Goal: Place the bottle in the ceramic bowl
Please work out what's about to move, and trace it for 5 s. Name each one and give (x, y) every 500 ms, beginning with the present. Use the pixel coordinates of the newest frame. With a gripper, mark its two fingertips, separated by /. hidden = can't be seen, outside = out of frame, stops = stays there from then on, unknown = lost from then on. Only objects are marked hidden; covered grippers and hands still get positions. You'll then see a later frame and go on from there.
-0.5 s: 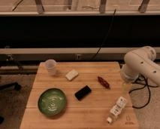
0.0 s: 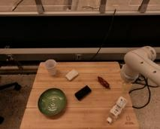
robot's right gripper: (123, 93)/(119, 75) (123, 93)/(119, 75) (123, 93)/(119, 75) (122, 96)/(117, 78) (122, 98)/(116, 81) (121, 101)/(116, 83) (121, 104)/(116, 86) (121, 107)/(115, 89) (123, 109)/(116, 91) (126, 112)/(117, 94) (126, 114)/(117, 97)

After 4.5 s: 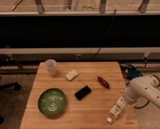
clear plastic bottle with white label: (117, 109) (115, 108) (114, 106) (113, 105) (111, 103) (110, 102) (109, 100) (107, 99) (106, 97) (105, 95) (103, 94)
robot's right gripper: (126, 112)/(117, 94) (126, 114)/(117, 97) (122, 114)/(114, 100) (119, 111)/(116, 107) (119, 109)/(116, 105) (118, 106)/(116, 103) (118, 104)/(116, 101) (117, 101)/(115, 98) (115, 97)/(113, 94) (110, 95)/(108, 92) (106, 92)/(104, 90)

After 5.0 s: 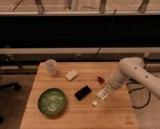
clear plastic bottle with white label: (103, 94) (99, 94) (95, 94) (90, 95) (86, 95) (82, 95) (77, 95) (73, 96) (69, 96) (65, 96) (60, 96)
robot's right gripper: (106, 92)/(104, 90) (102, 91)/(99, 88) (98, 90)/(95, 88) (95, 90)/(92, 87) (90, 89)/(87, 87) (85, 89)/(83, 87) (81, 89)/(78, 87) (76, 89)/(73, 88) (71, 90)/(68, 88) (67, 90)/(64, 89) (64, 91)/(61, 90)

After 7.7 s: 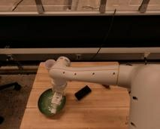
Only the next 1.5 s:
clear plastic bottle with white label: (57, 100) (55, 101) (54, 102) (52, 103)
robot's right gripper: (60, 94)/(57, 93) (61, 94)/(54, 93) (64, 96)/(47, 93) (63, 97)/(45, 94)

